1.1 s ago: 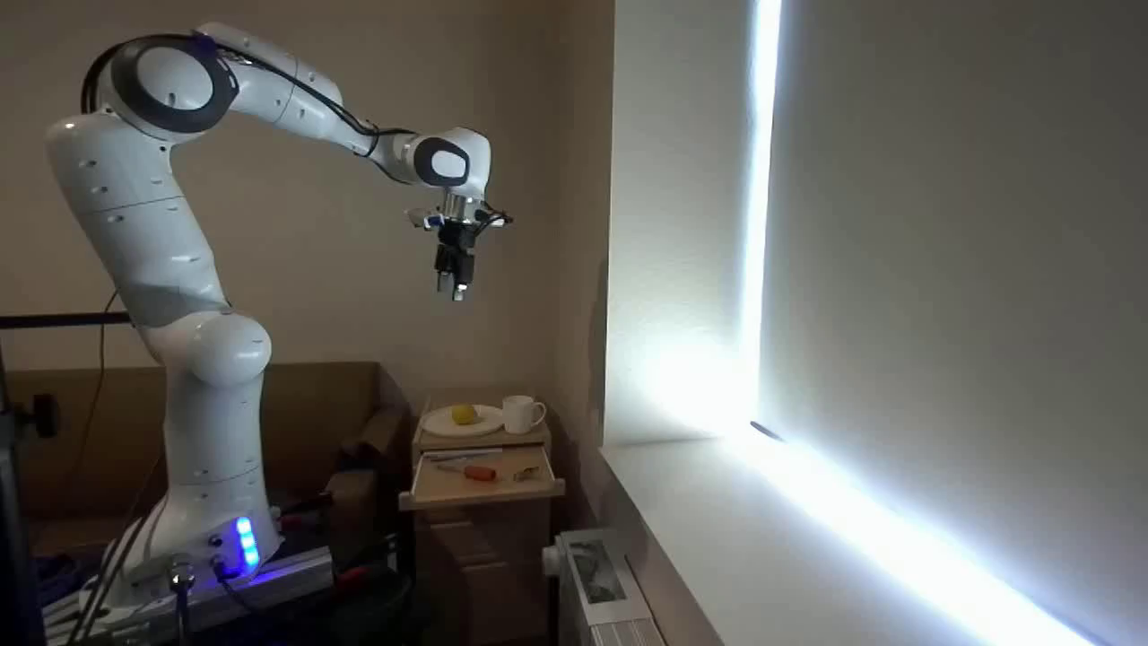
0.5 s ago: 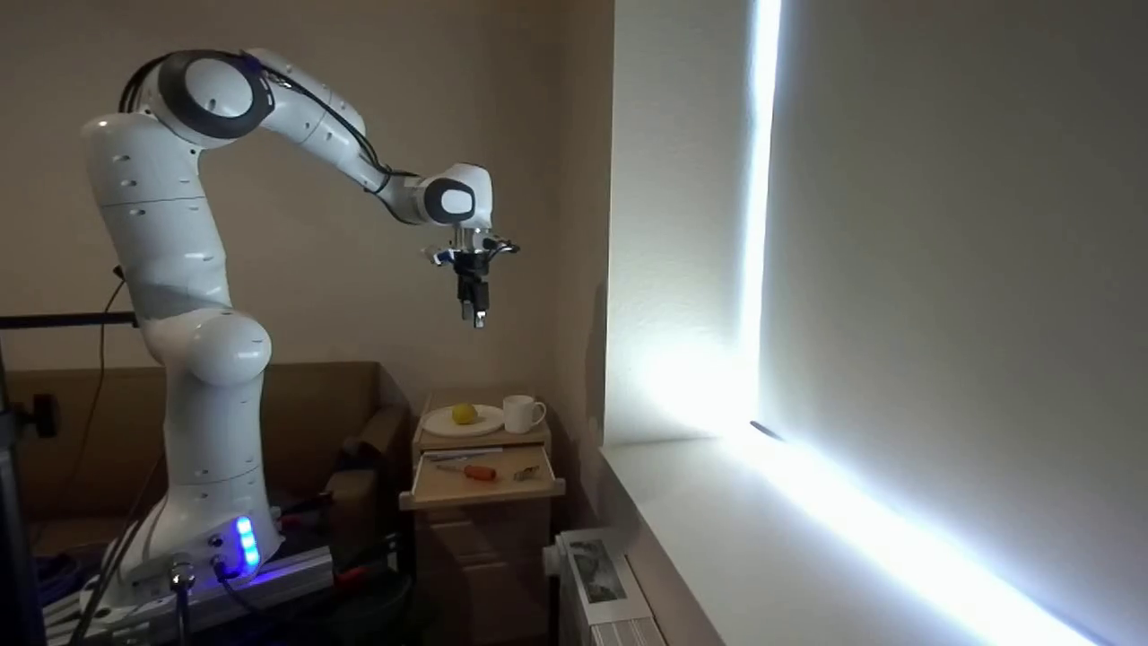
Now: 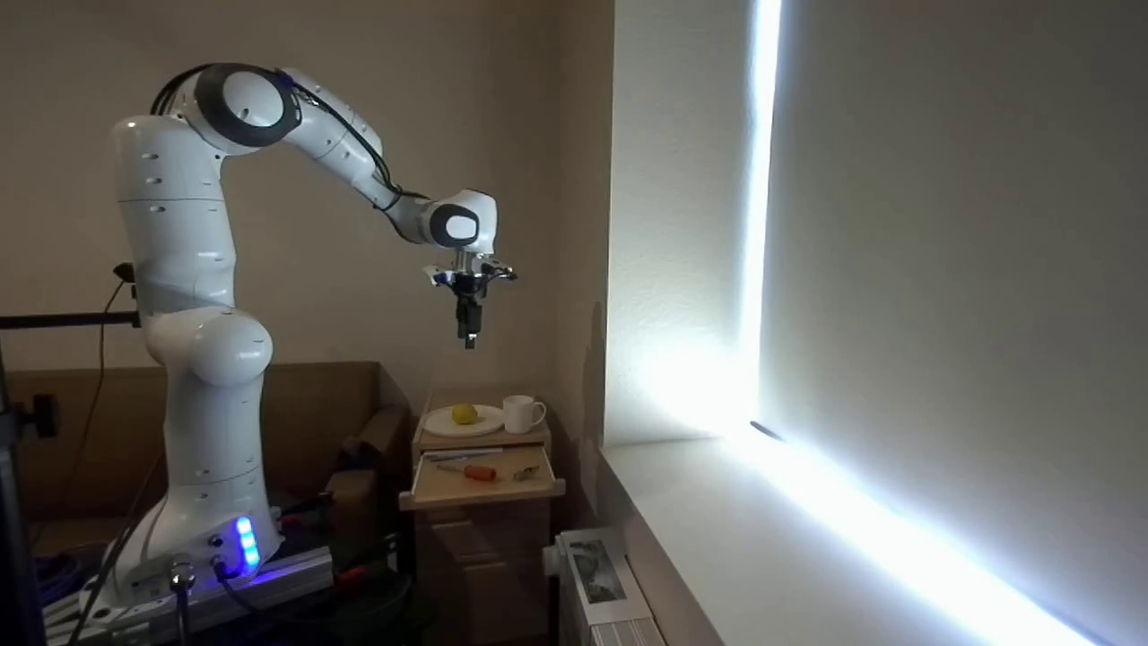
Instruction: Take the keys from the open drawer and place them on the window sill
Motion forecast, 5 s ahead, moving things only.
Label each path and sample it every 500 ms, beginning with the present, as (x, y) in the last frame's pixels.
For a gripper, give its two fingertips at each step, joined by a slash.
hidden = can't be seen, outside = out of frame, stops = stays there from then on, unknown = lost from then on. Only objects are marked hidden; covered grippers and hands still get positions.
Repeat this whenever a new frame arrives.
small bunch of metal keys: (526, 474) (526, 474) (526, 474) (526, 474) (526, 474) (526, 474) (526, 474) (526, 474) (528, 472) (538, 456) (565, 444)
gripper: (472, 348)/(463, 339) (473, 366)/(470, 359) (484, 415)/(492, 407) (499, 430)/(514, 422) (499, 448)/(517, 441) (509, 467)/(528, 459) (514, 476)/(532, 470) (522, 474)/(530, 471) (527, 477)/(529, 477) (533, 457)/(534, 456) (560, 438)/(563, 437)

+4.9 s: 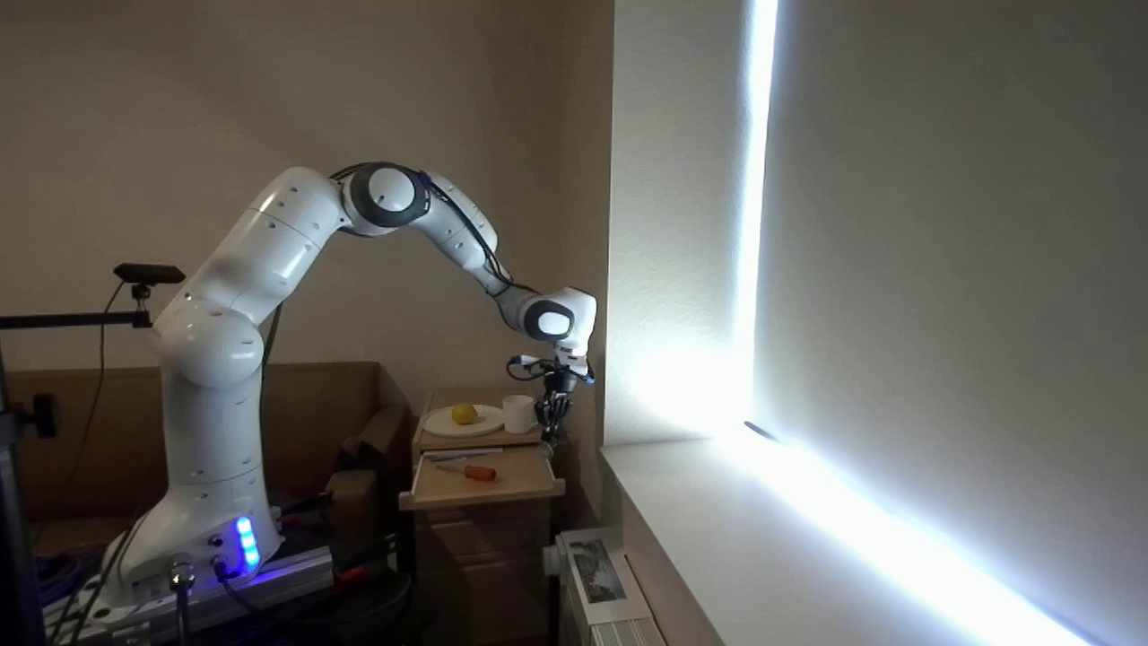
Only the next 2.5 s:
small bunch of metal keys: (549, 445) (608, 439) (637, 404) (658, 442) (679, 479) (696, 510)
gripper: (547, 441)/(549, 440) (607, 435)/(610, 434) (633, 400)/(636, 399) (669, 437)/(672, 436) (690, 486)/(694, 485) (687, 481)/(712, 484)

